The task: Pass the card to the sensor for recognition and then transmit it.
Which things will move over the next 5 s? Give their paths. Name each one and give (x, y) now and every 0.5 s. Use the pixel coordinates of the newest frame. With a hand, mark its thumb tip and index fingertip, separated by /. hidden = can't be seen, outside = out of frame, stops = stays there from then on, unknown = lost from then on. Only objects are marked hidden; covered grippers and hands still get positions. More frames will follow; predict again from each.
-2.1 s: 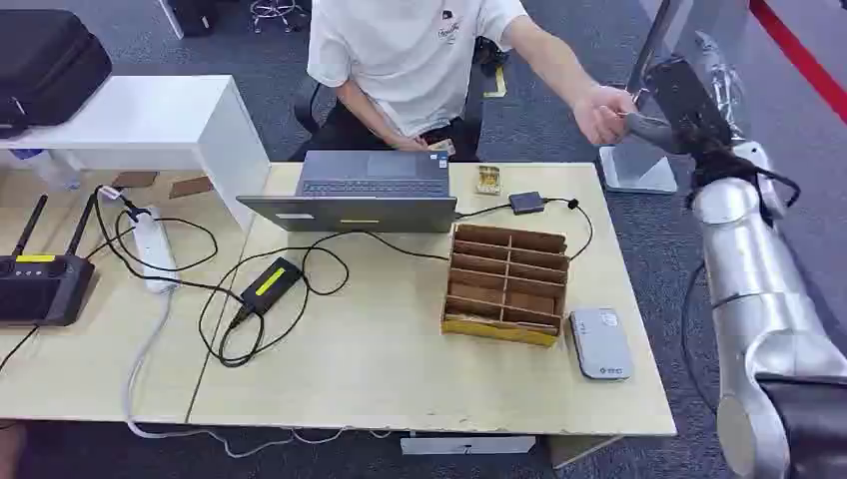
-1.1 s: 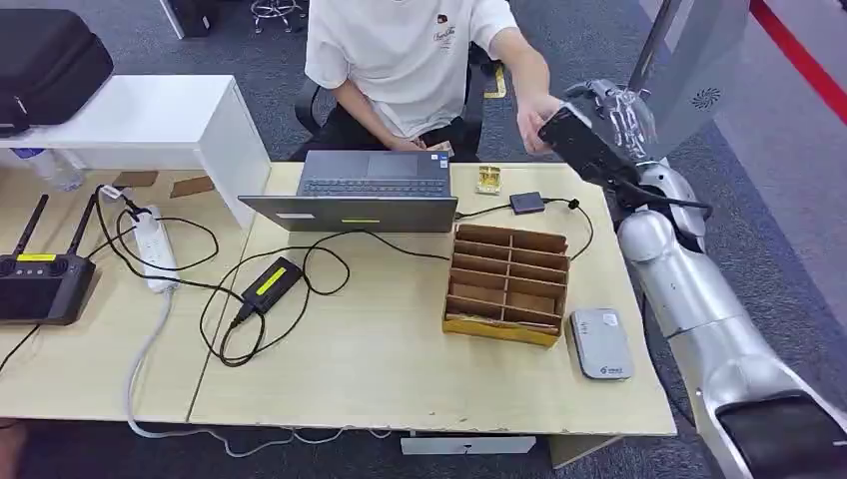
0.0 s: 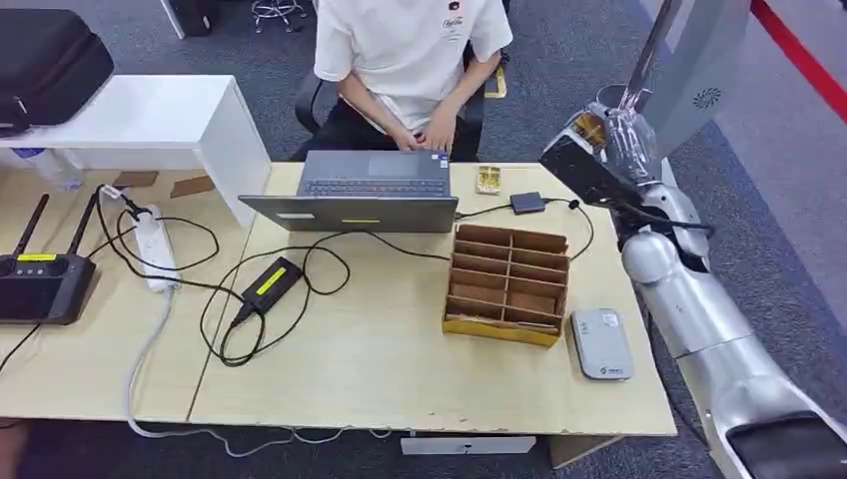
yellow card: (589, 131) (613, 189) (638, 246) (636, 283) (636, 297) (627, 311) (617, 288) (598, 165) (577, 72) (553, 94) (528, 116)
five-fingered robot hand: (577, 135)/(584, 120) (602, 194)/(607, 179) (627, 253)/(630, 238) (625, 288)/(631, 275) (626, 302)/(632, 289) (618, 317)/(623, 302) (608, 294)/(612, 278) (593, 175)/(594, 155) (577, 85)/(574, 59) (554, 108)/(546, 75) (532, 132)/(518, 92)
human hand on the left: (418, 139)/(417, 150) (412, 132)/(412, 146) (406, 126)/(408, 142) (410, 112)/(416, 128) (407, 115)/(410, 131) (407, 115)/(410, 131) (409, 117)/(410, 133) (417, 122)/(415, 135) (423, 126)/(418, 138) stops
human hand on the right: (422, 135)/(429, 148) (413, 130)/(416, 146) (404, 126)/(402, 143) (402, 117)/(399, 134) (402, 119)/(401, 137) (401, 119)/(402, 138) (412, 117)/(416, 133) (468, 106)/(489, 109) (513, 98)/(545, 93) (512, 103)/(533, 110) (511, 108)/(520, 128)

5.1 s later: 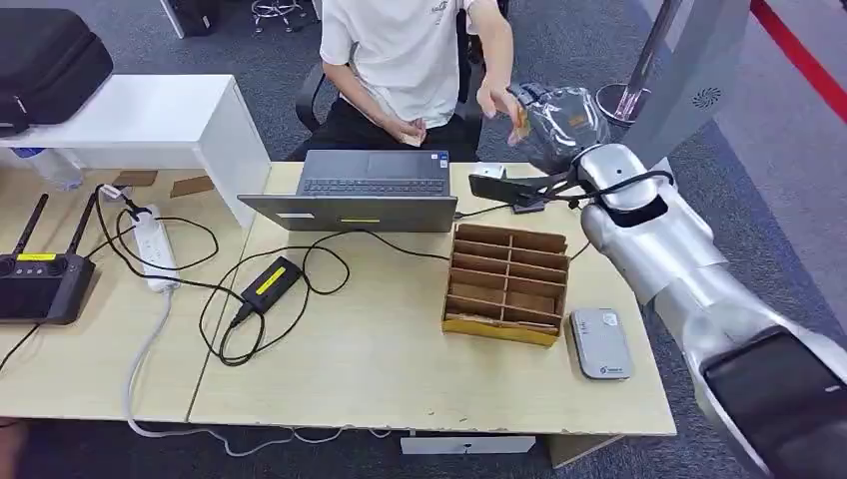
yellow card: (523, 120) (420, 117) (401, 127) hidden hidden hidden hidden hidden hidden hidden hidden
five-fingered robot hand: (528, 136)/(512, 95) (531, 182)/(512, 100) (548, 233)/(541, 155) (572, 342)/(578, 275) (552, 408)/(554, 336) (522, 406)/(521, 330) (514, 379)/(514, 304) (522, 354)/(523, 280) (539, 343)/(544, 270) stops
human hand on the left: (421, 130)/(418, 143) (407, 129)/(418, 137) (402, 128)/(409, 141) (408, 129)/(412, 144) (403, 130)/(408, 146) stops
human hand on the right: (511, 108)/(517, 131) (423, 108)/(423, 122) (406, 116)/(409, 135) (403, 112)/(408, 135) stops

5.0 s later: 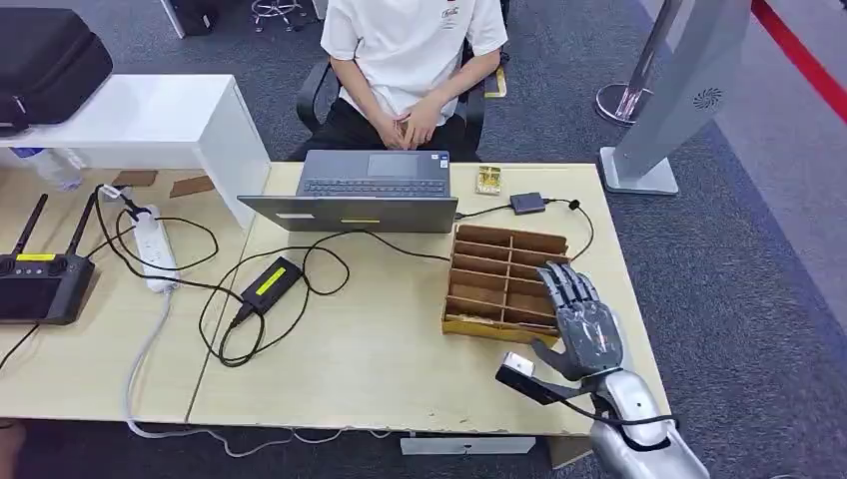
brown cardboard organizer: (507, 284) (507, 284) (507, 284) (507, 284) (507, 284) (507, 284) (507, 284) (507, 288) (507, 297) stops
five-fingered robot hand: (533, 343)/(540, 270) (523, 333)/(530, 259) (518, 331)/(526, 258) (518, 336)/(524, 264) (519, 346)/(527, 272) (520, 351)/(527, 276) (520, 356)/(526, 282) (522, 353)/(526, 294) (529, 343)/(531, 323) (532, 344)/(535, 329) (531, 337)/(534, 324)

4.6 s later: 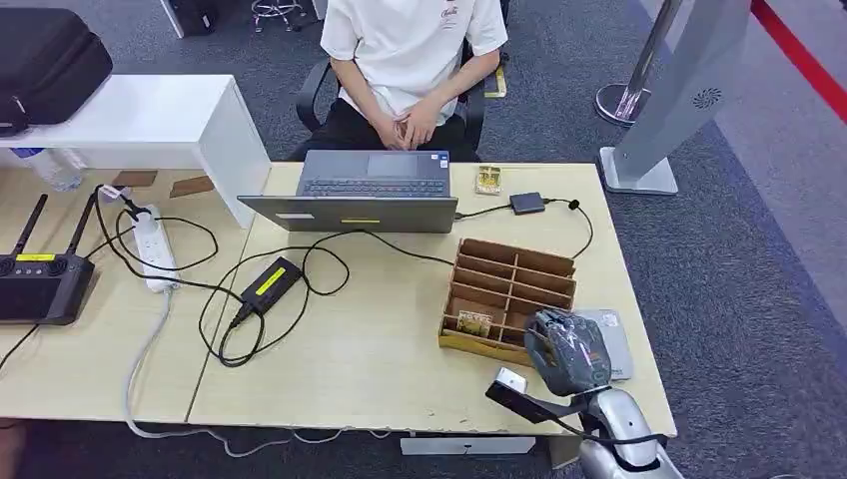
yellow card: (544, 341) (543, 335) (545, 321) (550, 294) (548, 230) (540, 146) (535, 79) hidden (413, 128) (409, 121) (408, 121)
yellow card: (474, 323) (475, 321) (477, 315) (479, 309) (480, 307) stops
brown cardboard organizer: (507, 303) (508, 300) (509, 293) (510, 287) (511, 284) (511, 284) (511, 284) (512, 285) stops
five-fingered robot hand: (532, 344)/(535, 329) (531, 336)/(534, 323) (532, 321)/(535, 308) (536, 291)/(539, 278) (535, 227)/(539, 213) (530, 146)/(534, 130) (526, 91)/(530, 56) (538, 124)/(546, 27) (606, 120)/(625, 30) outside outside
human hand on the left: (400, 130)/(406, 146) (400, 130)/(406, 146) (400, 130)/(406, 146) (400, 130)/(406, 146) (412, 131)/(419, 146) (432, 134)/(440, 146) (449, 136)/(457, 145) (444, 134)/(451, 143) (421, 121)/(425, 136) (412, 117)/(419, 138) (409, 121)/(409, 142)
human hand on the right: (400, 116)/(408, 142) (400, 116)/(408, 142) (400, 116)/(408, 142) (400, 116)/(408, 142) (428, 114)/(439, 134) (476, 109)/(491, 121) (508, 107)/(525, 115) (468, 113)/(485, 130) (423, 122)/(426, 134) (415, 119)/(418, 134) (406, 112)/(411, 135)

